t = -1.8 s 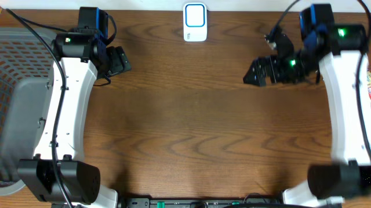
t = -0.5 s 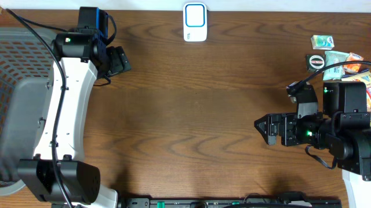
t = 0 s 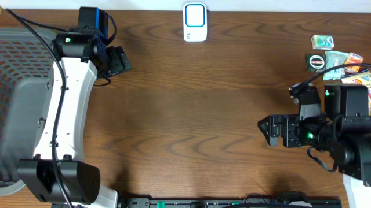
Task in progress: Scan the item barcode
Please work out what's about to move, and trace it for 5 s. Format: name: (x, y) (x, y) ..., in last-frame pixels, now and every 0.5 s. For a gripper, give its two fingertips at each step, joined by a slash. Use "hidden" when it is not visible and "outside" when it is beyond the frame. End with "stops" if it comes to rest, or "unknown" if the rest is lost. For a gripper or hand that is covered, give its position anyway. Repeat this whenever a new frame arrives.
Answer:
robot's right gripper: (260, 122)/(292, 119) (261, 124)/(293, 119) (258, 123)/(289, 114) (254, 123)/(285, 112) (254, 121)/(287, 110) (255, 121)/(287, 109) (260, 121)/(292, 114) (263, 120)/(295, 115) (267, 119)/(300, 116) stops

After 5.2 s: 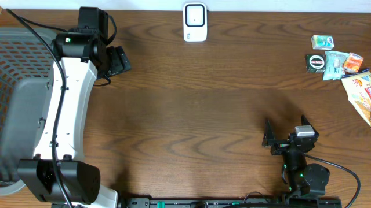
robot's left gripper: (90, 77)/(120, 66) (88, 79)/(119, 68) (85, 108)/(116, 95) (84, 136)/(114, 123) (88, 132)/(119, 125) (91, 123)/(121, 119) (94, 114)/(125, 114) (95, 113)/(125, 113) (94, 117)/(124, 116) stops

